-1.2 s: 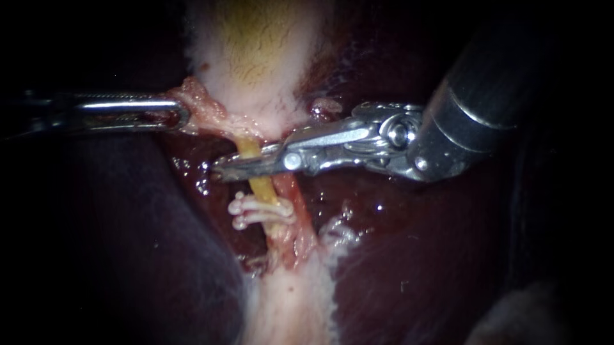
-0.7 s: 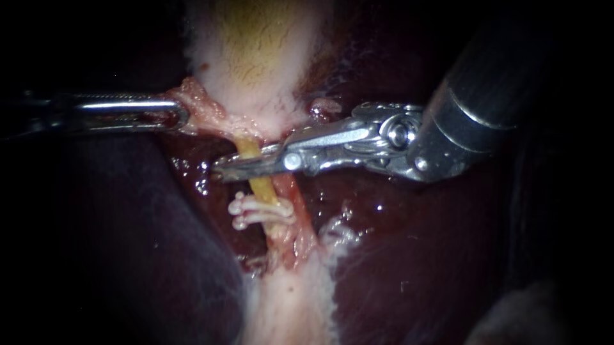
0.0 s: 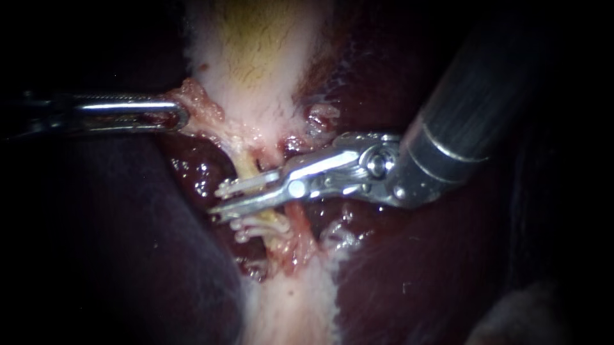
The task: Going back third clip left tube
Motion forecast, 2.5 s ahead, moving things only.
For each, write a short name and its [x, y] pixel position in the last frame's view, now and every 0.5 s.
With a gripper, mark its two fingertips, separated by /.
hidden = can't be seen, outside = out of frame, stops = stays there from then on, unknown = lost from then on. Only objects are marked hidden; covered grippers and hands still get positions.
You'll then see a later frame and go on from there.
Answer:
white surgical clip: [248, 184] [264, 168] [254, 170] [245, 173] [243, 173] [257, 174]
left gripper: [188, 115]/[185, 124] [189, 116]/[186, 125] [188, 116]/[185, 125] [187, 116]/[184, 125] [189, 116]/[186, 126] [211, 113]/[208, 123]
right gripper: [220, 191]/[209, 215] [242, 167]/[231, 206] [284, 165]/[279, 212] [327, 163]/[326, 218] [359, 166]/[361, 223] [365, 167]/[367, 226]

